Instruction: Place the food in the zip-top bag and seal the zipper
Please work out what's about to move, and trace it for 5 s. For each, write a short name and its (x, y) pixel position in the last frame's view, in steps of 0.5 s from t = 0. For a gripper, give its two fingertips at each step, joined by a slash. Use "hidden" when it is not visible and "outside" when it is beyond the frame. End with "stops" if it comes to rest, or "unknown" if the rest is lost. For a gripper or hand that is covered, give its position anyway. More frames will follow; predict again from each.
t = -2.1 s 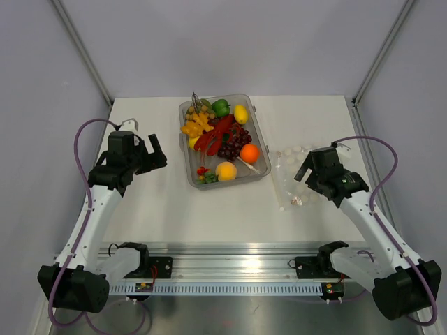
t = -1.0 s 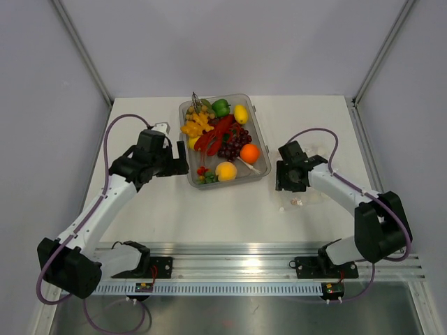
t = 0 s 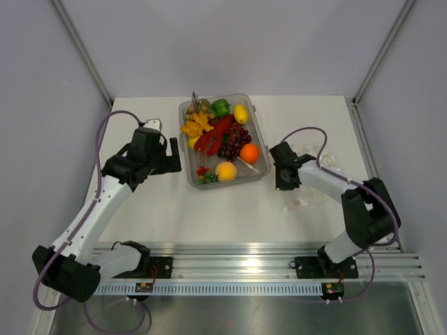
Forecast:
clear dotted zip-top bag: (305, 174) (303, 166) (293, 162) (290, 166) (286, 170) (285, 174) (284, 175) (286, 175) (286, 175) (283, 176) (279, 180)
robot's left gripper: (152, 166)/(178, 163) (165, 158)/(190, 157) (229, 158)/(251, 159) (249, 164)/(267, 165) (263, 167)/(263, 167) (264, 167)/(264, 167) (262, 168)/(262, 168) (262, 167)/(262, 167) (255, 164)/(256, 164) (221, 161)/(245, 161) (220, 165)/(243, 165)
robot's right gripper: (283, 188)/(283, 188) (291, 169)/(291, 169) (280, 173)/(280, 173) (276, 175)/(276, 175) (274, 173)/(282, 175) (268, 165)/(282, 167) (267, 165)/(278, 166) (284, 163)/(284, 163) (300, 160)/(300, 160) (297, 160)/(297, 160) (291, 160)/(291, 160)

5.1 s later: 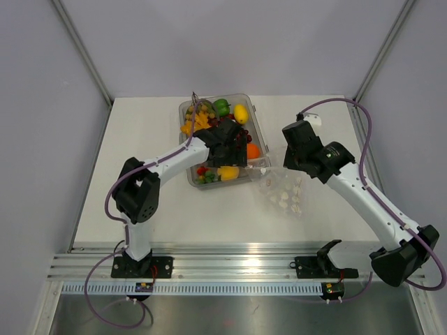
clear dotted zip-top bag: (278, 181) (280, 179) (287, 181) (288, 181) (287, 181) (285, 180) (282, 180) (280, 180) (280, 181) (283, 181) (287, 180)
yellow peach: (228, 171) (228, 171) (228, 171) (228, 171) (228, 171) (236, 161) (251, 149) (269, 173) (282, 187) (293, 192) (299, 194)
robot's left gripper: (220, 166)/(243, 165) (221, 167)/(243, 166) (224, 164)/(246, 164) (216, 166)/(238, 164) (217, 170)/(238, 169) (220, 164)/(238, 163) (243, 145)/(260, 145) (255, 162)/(272, 160) (250, 160)/(270, 160) (227, 131)/(248, 130) (239, 146)/(259, 153)
robot's right gripper: (291, 160)/(291, 160) (287, 162)/(287, 162) (288, 165)/(288, 165) (288, 164)/(288, 164) (286, 165)/(286, 165) (286, 165)/(286, 165) (281, 164)/(281, 164) (278, 162)/(278, 162) (278, 164)/(278, 164) (286, 164)/(286, 164) (295, 166)/(295, 166)

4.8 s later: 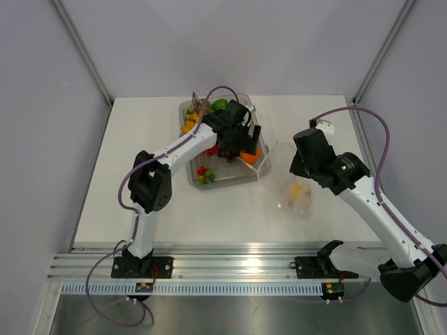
clear dotted zip-top bag: (286, 179) (287, 181) (287, 181) (285, 181) (283, 181) (280, 181) (279, 180) stops
yellow peach: (299, 193) (300, 196) (300, 197) (299, 197) (299, 198) (297, 194) (295, 191) (293, 189) stops
orange: (249, 154) (249, 154) (249, 154) (246, 145) (242, 133) (258, 153) (280, 191) (283, 196) stops
robot's left gripper: (234, 149)/(255, 154) (243, 145)/(261, 154) (241, 149)/(258, 158) (243, 151)/(256, 158) (232, 134)/(248, 136) (248, 150)/(262, 151) (253, 160)/(272, 162) (225, 160)/(239, 163) (204, 172)/(220, 172) (203, 174)/(212, 175) (206, 169)/(206, 169)
robot's right gripper: (295, 165)/(295, 165) (295, 167)/(295, 167) (295, 167)/(295, 167) (294, 167)/(294, 167) (285, 165)/(285, 165) (277, 159)/(277, 159) stops

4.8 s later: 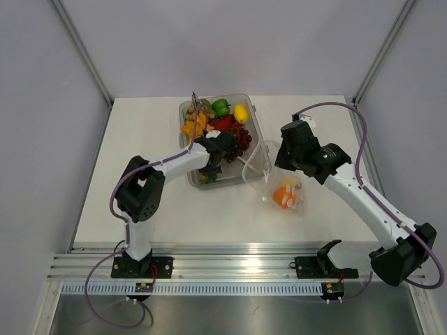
red cherry tomato sprig with leaves: (208, 174) (215, 159) (235, 168) (256, 178) (264, 182) (267, 184) stops
purple grape bunch: (235, 144) (235, 144) (235, 144) (235, 144) (235, 144) (235, 144) (235, 144) (235, 144) (235, 147) (234, 149) (235, 160)
robot's left gripper: (207, 173)/(207, 173) (209, 153)/(209, 153) (235, 151)/(235, 151) (253, 160)/(262, 162) (244, 151)/(265, 158) (213, 127)/(235, 131) (222, 142)/(237, 149) (231, 144)/(245, 155) (229, 147)/(242, 158) (232, 149)/(237, 152) (233, 131)/(234, 132)

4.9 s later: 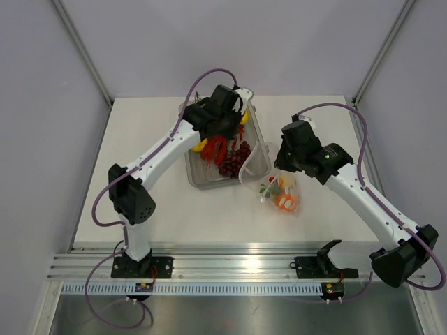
purple grape bunch: (235, 160) (234, 161) (234, 161) (234, 162) (230, 153) (227, 144) (235, 155) (244, 167) (254, 168) (260, 186) (261, 188)
robot's left gripper: (233, 133)/(235, 133) (227, 138)/(243, 146) (228, 155)/(244, 163) (232, 161)/(240, 165) (233, 152)/(233, 152) (231, 135)/(231, 135) (242, 141)/(242, 141) (251, 154)/(251, 155) (268, 159)/(269, 160) (257, 159)/(268, 165) (228, 167)/(243, 174)

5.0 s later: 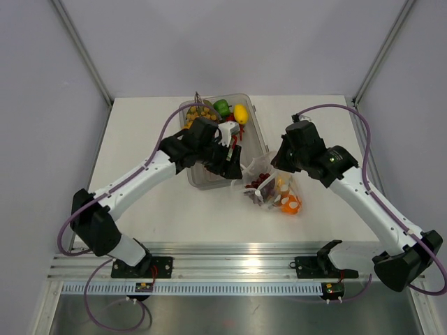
clear dotted zip-top bag: (270, 182) (271, 182) (270, 178) (280, 171) (275, 177) stops
yellow peach: (284, 182) (284, 182) (276, 181) (289, 163) (285, 171) (282, 174) stops
orange: (290, 203) (290, 204) (273, 209) (293, 194) (293, 200) stops
purple grape bunch: (261, 188) (261, 188) (265, 187) (283, 181) (277, 189) (274, 191) stops
robot's left gripper: (228, 170)/(242, 176) (239, 180)/(243, 181) (252, 164)/(253, 164) (261, 163)/(261, 163) (247, 154)/(260, 159) (190, 124)/(206, 122) (180, 137)/(196, 126) (184, 142)/(200, 130) (183, 140)/(198, 126) (188, 140)/(202, 126) (189, 138)/(203, 124)
robot's right gripper: (273, 162)/(273, 162) (273, 163)/(273, 163) (291, 160)/(291, 160) (300, 160)/(300, 160) (281, 161)/(281, 161) (279, 159)/(279, 159) stops

